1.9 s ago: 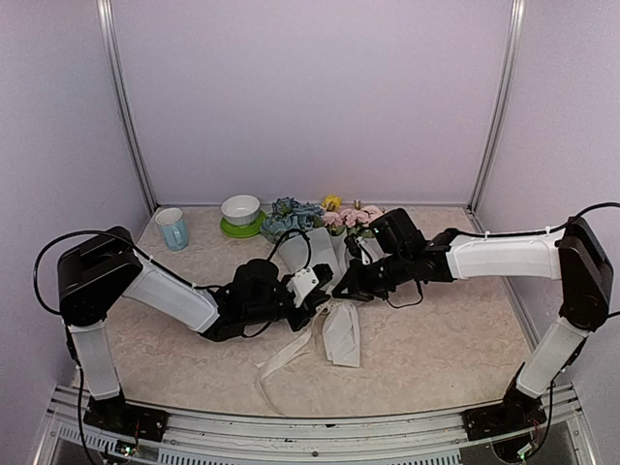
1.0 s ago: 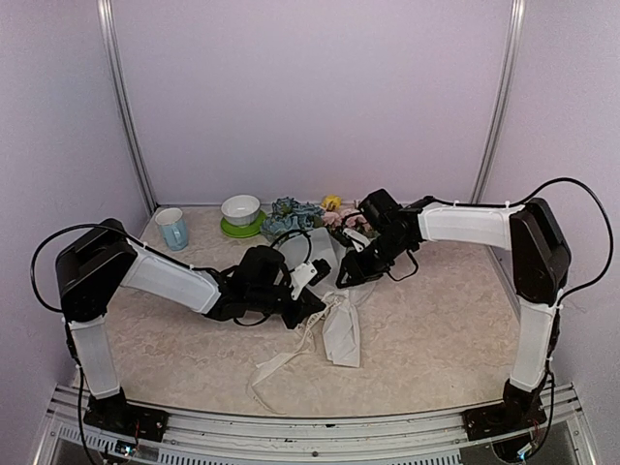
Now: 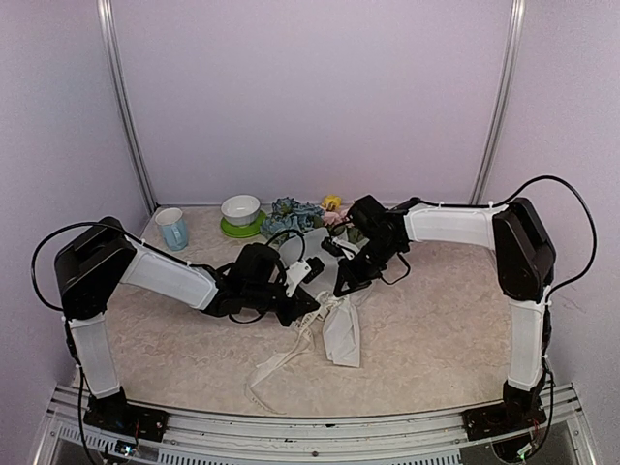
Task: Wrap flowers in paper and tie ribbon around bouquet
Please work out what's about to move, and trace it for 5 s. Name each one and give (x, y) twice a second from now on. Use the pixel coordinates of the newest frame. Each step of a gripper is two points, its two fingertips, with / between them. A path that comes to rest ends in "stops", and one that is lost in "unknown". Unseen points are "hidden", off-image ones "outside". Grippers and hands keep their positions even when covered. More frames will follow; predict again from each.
robot's left gripper: (318, 307)/(318, 307) (325, 303)/(325, 303) (322, 311)/(322, 311) (324, 310)/(324, 310) (323, 313)/(323, 313) (324, 311)/(324, 311) (322, 305)/(322, 305) (321, 305)/(321, 305) (317, 309)/(317, 309) (317, 309)/(317, 309) (335, 295)/(335, 295)
robot's right gripper: (336, 295)/(336, 295) (332, 284)/(332, 284) (331, 283)/(334, 282) (332, 285)/(341, 282) (333, 292)/(333, 292) (333, 286)/(336, 285) (325, 291)/(332, 282) (330, 295)/(338, 284) (337, 292)/(340, 287) (339, 288)/(340, 288) (334, 287)/(334, 287)

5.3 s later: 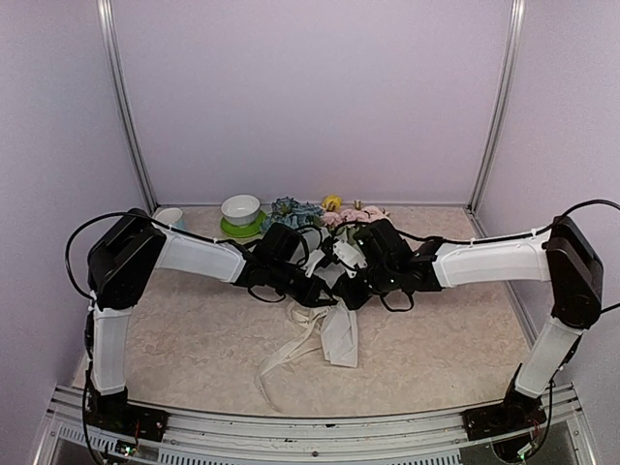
robot's left gripper: (336, 302)/(336, 302) (336, 296)/(336, 296) (335, 297)/(335, 297) (333, 297)/(333, 297) stops
robot's right gripper: (333, 292)/(333, 291) (332, 290)/(337, 286) (354, 276)/(355, 276) (342, 295)/(343, 294) (332, 295)/(334, 294) (330, 296)/(331, 295) (329, 291)/(331, 290) (347, 280)/(348, 280) (337, 293)/(338, 292) (329, 292)/(331, 291) (329, 292)/(329, 292)

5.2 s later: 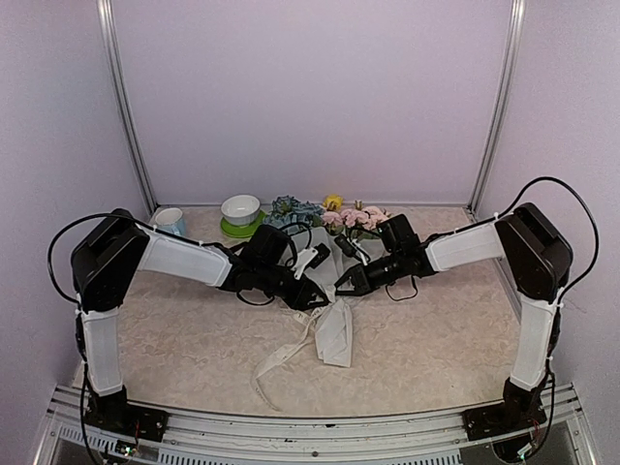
cream printed ribbon: (301, 333) (304, 326) (304, 325) (304, 325) (305, 324) (307, 320) (309, 316) stops
robot's left gripper: (322, 297)/(328, 302) (290, 272)/(309, 293) (275, 294)/(288, 307) (280, 303)/(290, 318) (292, 304)/(293, 307) (287, 305)/(287, 305) (279, 297)/(279, 297) (276, 295)/(276, 295) (276, 292)/(280, 297) (258, 252)/(282, 270) (266, 268)/(280, 270)
robot's right gripper: (331, 292)/(331, 292) (341, 287)/(341, 287) (342, 287)/(342, 287) (343, 287)/(343, 287) (343, 288)/(343, 288) (349, 283)/(349, 283) (360, 279)/(360, 279) (377, 299)/(377, 299) stops

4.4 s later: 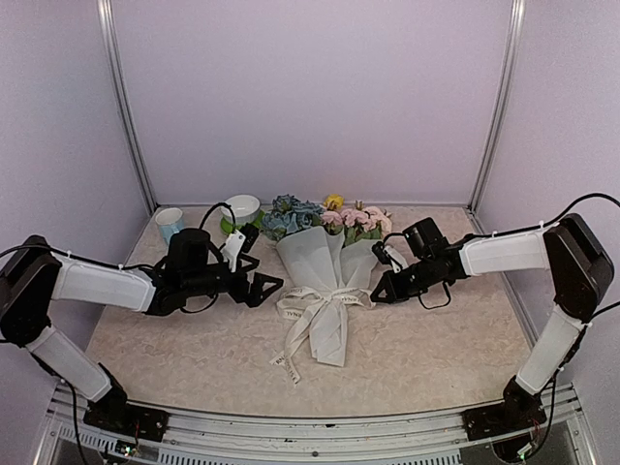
robot's left gripper: (258, 263)/(281, 282) (260, 262)/(273, 263) (277, 289)/(293, 290) (286, 303)/(293, 303) (288, 296)/(288, 296) (266, 287)/(266, 287) (258, 294)/(258, 294) (255, 298)/(255, 298) (254, 300)/(254, 300) (256, 303)/(256, 303) (277, 321)/(277, 321)
robot's right gripper: (373, 298)/(373, 298) (372, 297)/(373, 297) (372, 297)/(373, 297) (372, 297)/(373, 297) (373, 297)/(373, 297) (387, 300)/(387, 300) (395, 318)/(396, 318) (398, 319)/(398, 319) (399, 319)/(399, 319) (400, 319)/(400, 319) (410, 308)/(410, 308)

